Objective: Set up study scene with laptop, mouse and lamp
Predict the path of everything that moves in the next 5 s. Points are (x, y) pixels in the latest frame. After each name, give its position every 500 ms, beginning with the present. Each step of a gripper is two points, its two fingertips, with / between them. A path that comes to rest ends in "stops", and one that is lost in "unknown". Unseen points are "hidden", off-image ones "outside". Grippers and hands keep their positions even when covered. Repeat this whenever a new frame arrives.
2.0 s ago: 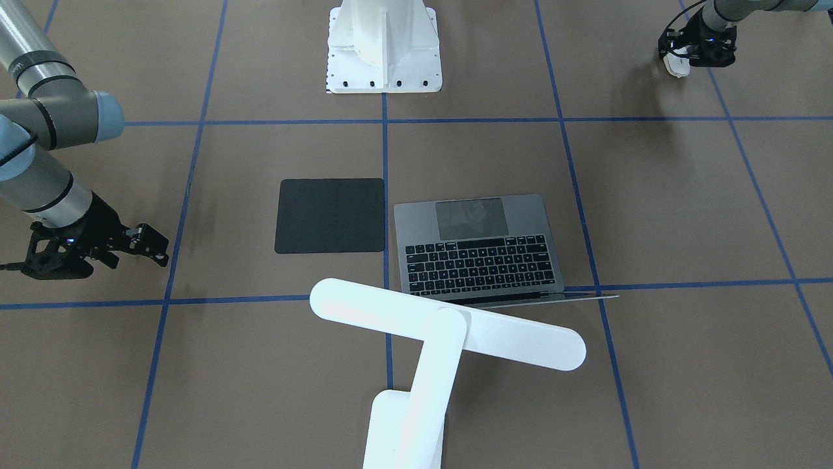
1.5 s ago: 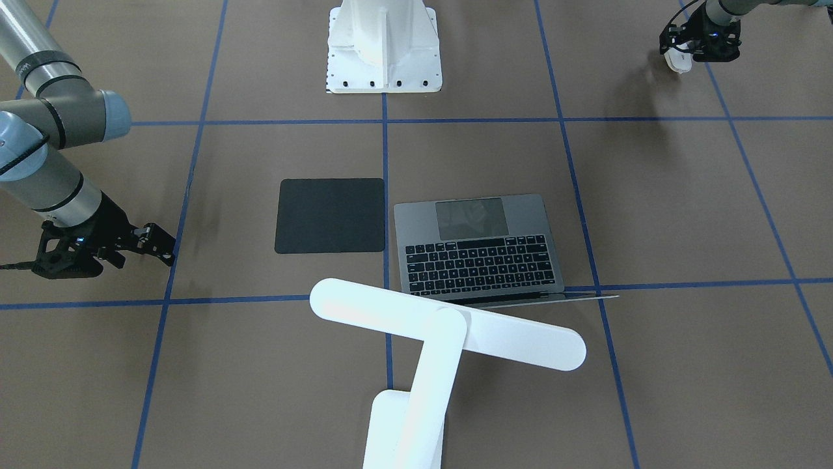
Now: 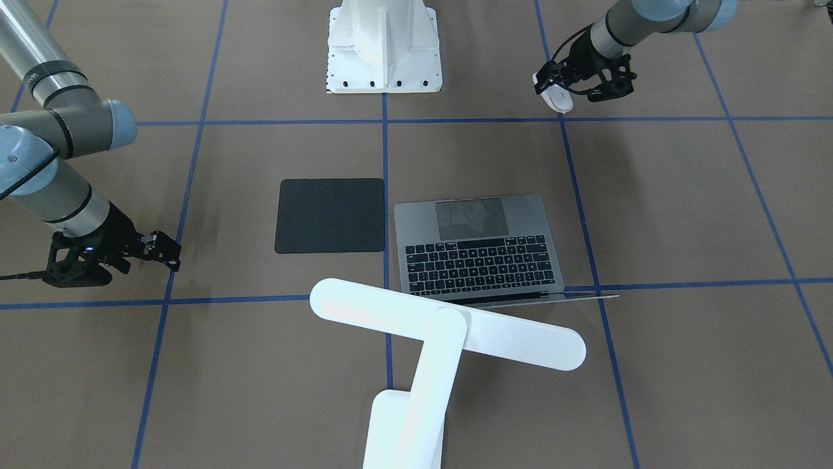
white computer mouse: (553, 94) (473, 126) (424, 154) (377, 182) (340, 206) (341, 214) (341, 217) (340, 211) stops
robot's left gripper: (559, 87)/(538, 90) (478, 118)/(454, 123) (407, 154)/(380, 159) (362, 182)/(333, 188) (349, 200)/(318, 204) (358, 214)/(329, 216) (358, 214)/(330, 213) (358, 208)/(330, 205) (358, 201)/(330, 198) (363, 198)/(321, 193) (371, 201)/(326, 197)
robot's right gripper: (177, 267)/(131, 270) (174, 266)/(128, 268) (151, 266)/(105, 268) (132, 267)/(86, 269) (128, 266)/(82, 266) stops

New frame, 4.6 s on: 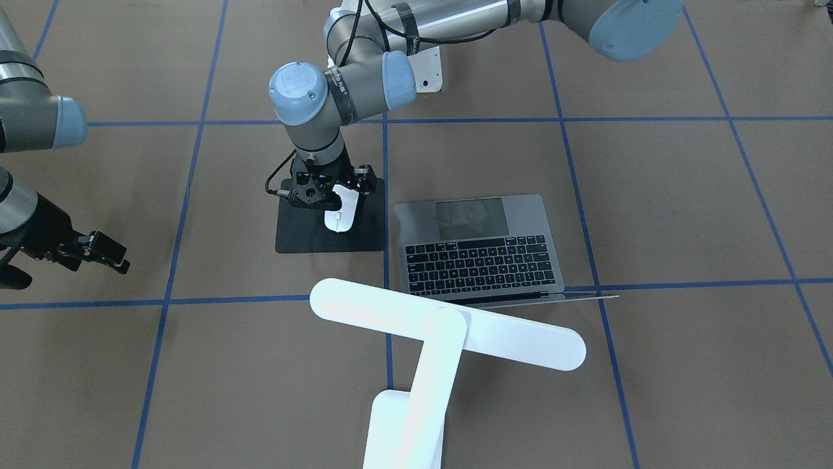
robot's left gripper: (362, 198)/(320, 194) (384, 198)/(337, 193) (534, 180)/(482, 176) (734, 186)/(676, 180) outside/(831, 196) outside outside outside outside outside outside
robot's right gripper: (126, 269)/(80, 267) (121, 269)/(76, 267) (85, 264)/(38, 264) outside outside outside outside outside outside stops

